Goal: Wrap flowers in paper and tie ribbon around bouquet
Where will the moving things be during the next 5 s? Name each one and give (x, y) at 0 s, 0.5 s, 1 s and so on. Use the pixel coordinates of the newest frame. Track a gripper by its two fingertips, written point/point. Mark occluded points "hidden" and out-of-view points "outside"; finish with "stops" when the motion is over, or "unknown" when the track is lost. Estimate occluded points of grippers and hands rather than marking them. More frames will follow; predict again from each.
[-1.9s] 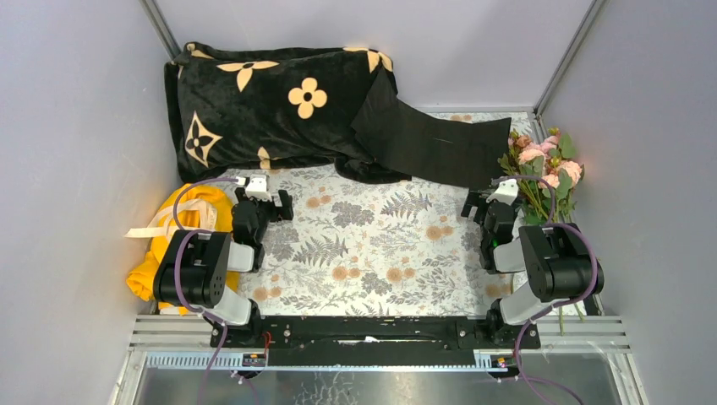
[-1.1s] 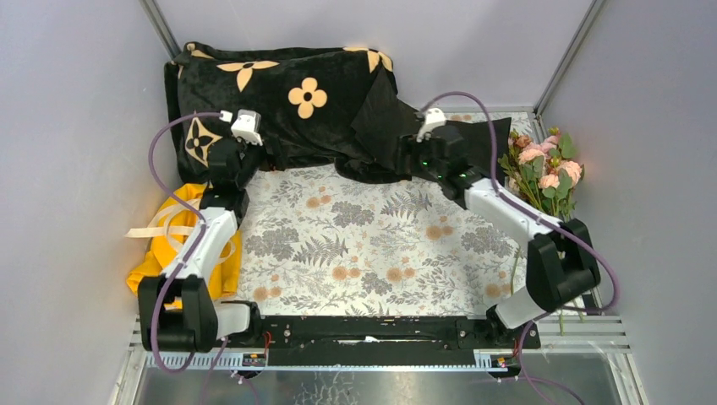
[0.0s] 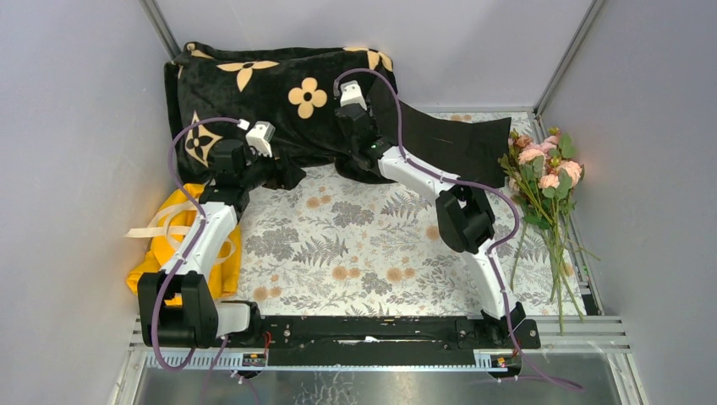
black wrapping paper: (428, 140) (428, 140) (409, 151) (398, 157) (403, 173) (394, 177) (382, 176) (360, 163) (351, 137) (345, 137) (339, 158)
robot's left gripper: (286, 168)/(306, 171) (287, 168)/(306, 172) (287, 156)/(310, 164) (323, 123)/(344, 139) (323, 138)/(350, 145) (307, 149)/(333, 149) (314, 154)/(314, 154) (296, 151)/(296, 151) (278, 146)/(278, 146) (291, 142)/(291, 142) (266, 116)/(292, 150)
robot's right gripper: (354, 123)/(367, 119) (361, 118)/(361, 118) (368, 94)/(368, 94) (367, 106)/(367, 106) (348, 128)/(348, 128) (348, 135)/(348, 135) (359, 134)/(359, 134) (401, 107)/(401, 107) (443, 89)/(443, 89) (386, 102)/(386, 102) (360, 124)/(360, 124)

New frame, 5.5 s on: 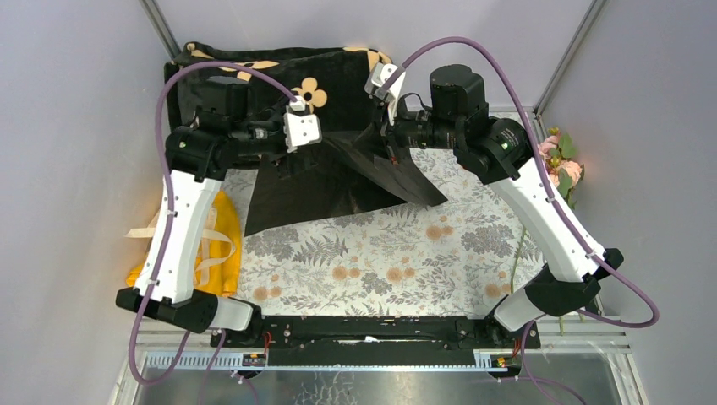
black wrapping paper: (334, 181) (342, 188) (308, 174) (298, 187) (299, 196) (298, 197) (309, 200) (343, 200) (383, 197) (395, 207) (398, 209)
robot's left gripper: (310, 121)/(317, 162) (323, 155)/(323, 155) (255, 120)/(255, 120) (227, 161)/(227, 161) (229, 173)/(229, 173) (227, 175)/(227, 175) (231, 173)/(231, 173) (299, 150)/(299, 150) (354, 141)/(354, 141) (356, 137)/(356, 137) (354, 123)/(376, 141)
robot's right gripper: (353, 144)/(353, 144) (354, 152)/(354, 149) (395, 128)/(430, 101) (401, 181)/(430, 175) (391, 206)/(416, 201) (373, 191)/(393, 186) (387, 209)/(387, 209) (423, 237)/(427, 237) (431, 231)/(461, 235) (447, 208)/(479, 211) (434, 210)/(453, 212)

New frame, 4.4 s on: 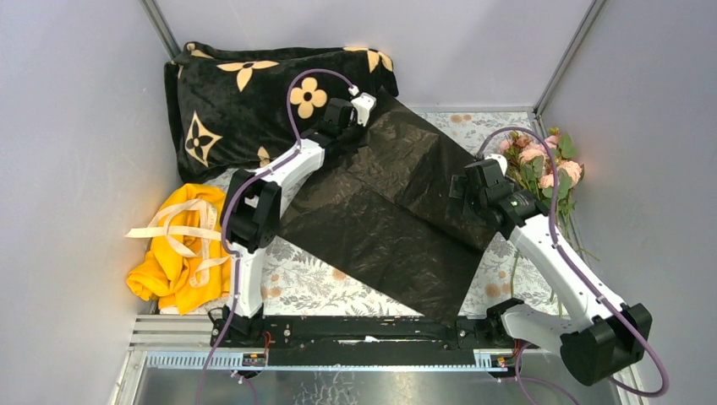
black wrapping paper: (394, 207) (399, 209) (398, 209) (399, 211) (386, 216) (374, 221) stops
leafy sprig with rust flower: (540, 201) (540, 201) (540, 201) (540, 201) (540, 201) (540, 201) (540, 201) (540, 201) (540, 201) (543, 194) (561, 145)
robot's left gripper: (355, 138)/(355, 138) (357, 124)/(378, 141) (291, 157)/(317, 169) (293, 207)/(313, 214) (286, 193)/(286, 193) (276, 184)/(276, 184) (273, 176)/(273, 176) (255, 152)/(283, 164) (271, 169)/(297, 181) (272, 175)/(297, 187) (272, 176)/(297, 188)
robot's right gripper: (451, 211)/(485, 216) (432, 210)/(453, 212) (431, 203)/(451, 204) (428, 209)/(447, 210) (428, 212)/(448, 214) (432, 216)/(451, 218) (443, 206)/(463, 207) (488, 174)/(511, 176) (507, 184)/(528, 185) (526, 177)/(526, 177) (562, 128)/(562, 128)

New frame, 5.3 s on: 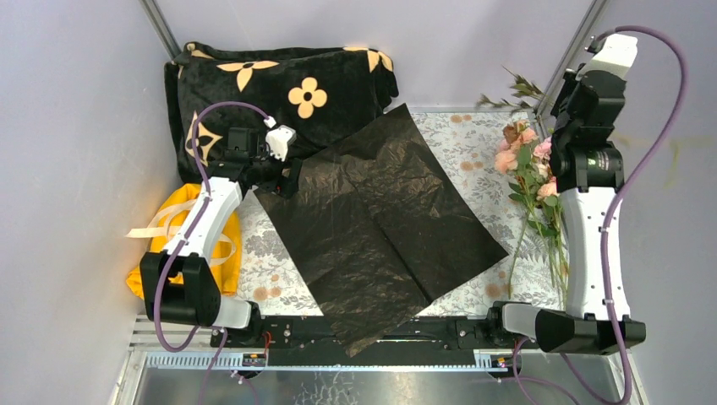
leafy sprig with rust flower: (571, 119) (490, 112) (445, 148) (419, 178) (395, 176) (371, 174) (367, 176) (369, 180) stops
peach rose stem: (530, 201) (498, 215) (474, 227) (468, 227) (468, 227) (468, 227) (468, 227) (468, 228) (473, 220) (447, 184) (398, 163)
robot's left gripper: (272, 175)/(298, 188) (274, 175)/(299, 189) (317, 144)/(336, 163) (351, 160)/(358, 192) (376, 193)/(380, 219) (371, 208)/(371, 208) (367, 222)/(368, 222) (349, 223)/(373, 218) (342, 204)/(369, 203) (300, 182)/(326, 179) (288, 184)/(313, 178)
robot's right gripper: (578, 89)/(578, 89) (513, 78)/(513, 78) (435, 107)/(435, 107) (408, 158)/(408, 158) (399, 161)/(399, 161) (406, 139)/(432, 134) (449, 184)/(482, 183) (446, 229)/(473, 224) (464, 225)/(464, 225) (450, 167)/(450, 167) (385, 161)/(385, 161)

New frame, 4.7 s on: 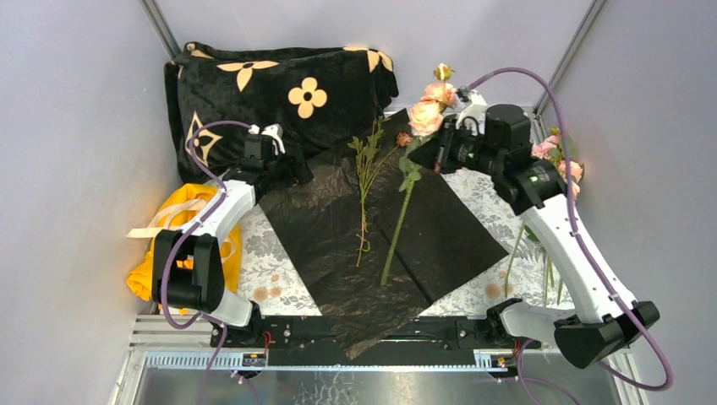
leafy sprig with rust flower: (370, 181) (368, 184) (374, 190) (381, 195) stops
peach rose stem: (417, 157) (386, 167) (399, 185) (421, 199) stops
peach rose stem: (553, 233) (553, 233) (553, 233) (553, 233) (553, 233) (553, 233) (548, 173) (430, 142) (384, 172) (382, 186) (381, 196)
robot's left gripper: (287, 181)/(313, 175) (289, 185)/(314, 179) (290, 187)/(314, 181) (290, 187)/(315, 182) (291, 188)/(315, 183) (291, 188)/(315, 183) (291, 188)/(315, 183) (302, 176)/(324, 177) (308, 183)/(329, 185) (313, 188)/(333, 190) (312, 188)/(333, 190)
robot's right gripper: (409, 155)/(409, 155) (382, 159)/(382, 159) (390, 154)/(418, 154) (542, 189)/(564, 200) (545, 203)/(562, 211) (552, 208)/(552, 208) (567, 144)/(567, 144) (448, 112)/(448, 112) (397, 147)/(397, 147) (394, 149)/(420, 149) (551, 191)/(570, 200)

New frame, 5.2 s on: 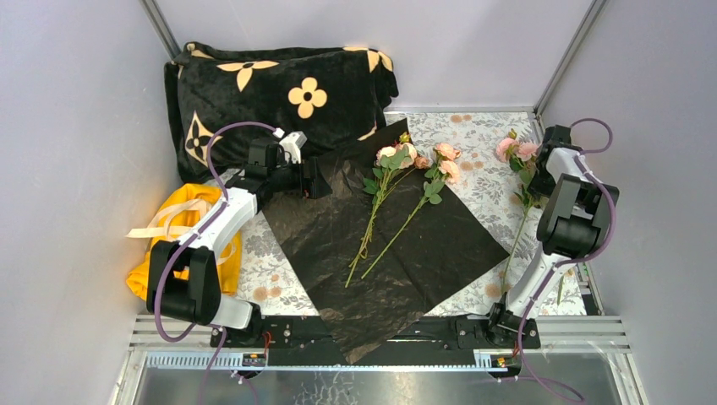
pink peony stem: (544, 196) (544, 196) (544, 196) (543, 143) (453, 145) (389, 182) (394, 197) (398, 207) stops
pink peony stem: (521, 199) (521, 199) (521, 199) (521, 199) (521, 199) (521, 199) (521, 199) (521, 198) (520, 194) (520, 138) (457, 132)
robot's left gripper: (312, 188)/(333, 190) (312, 189)/(333, 191) (312, 190)/(333, 191) (311, 189)/(332, 191) (307, 191)/(329, 193) (307, 192)/(328, 194) (308, 194)/(329, 196) (308, 194)/(329, 196) (306, 195)/(328, 197) (306, 193)/(328, 195) (371, 183)/(386, 200)
robot's right gripper: (541, 199)/(556, 205) (548, 196)/(557, 200) (549, 204)/(553, 206) (561, 178)/(561, 178) (433, 143)/(433, 143) (374, 216)/(378, 217) (408, 176)/(439, 174) (524, 180)/(554, 186) (530, 190)/(530, 190) (531, 137)/(531, 137) (419, 136)/(419, 136)

